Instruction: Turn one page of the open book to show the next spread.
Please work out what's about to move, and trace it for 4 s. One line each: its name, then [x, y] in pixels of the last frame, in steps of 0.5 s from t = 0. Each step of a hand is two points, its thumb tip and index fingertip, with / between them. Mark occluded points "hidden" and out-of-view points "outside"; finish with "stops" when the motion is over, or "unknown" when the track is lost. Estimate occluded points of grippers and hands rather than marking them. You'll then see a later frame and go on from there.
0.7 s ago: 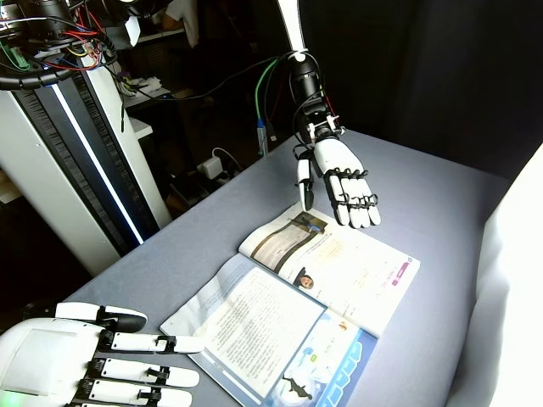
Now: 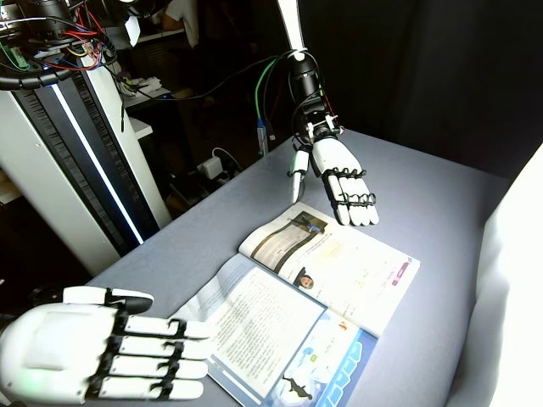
book page with blue print: [273, 339] [273, 339] [285, 335] [304, 316] [326, 284] [338, 268] [333, 265] [331, 268] [329, 270]
left white robot hand: [153, 301]/[213, 331] [172, 312]/[230, 334] [189, 311]/[247, 332] [215, 293]/[271, 309] [246, 248]/[298, 250] [250, 185]/[298, 167] [231, 149]/[279, 118] [207, 188]/[268, 172] [183, 232]/[257, 241]
right white robot hand: [294, 203]/[344, 224] [301, 198]/[351, 216] [302, 195]/[351, 213] [298, 197]/[346, 216] [297, 201]/[340, 221] [302, 202]/[336, 223] [309, 193]/[346, 210] [310, 179]/[362, 188] [309, 174]/[364, 178]

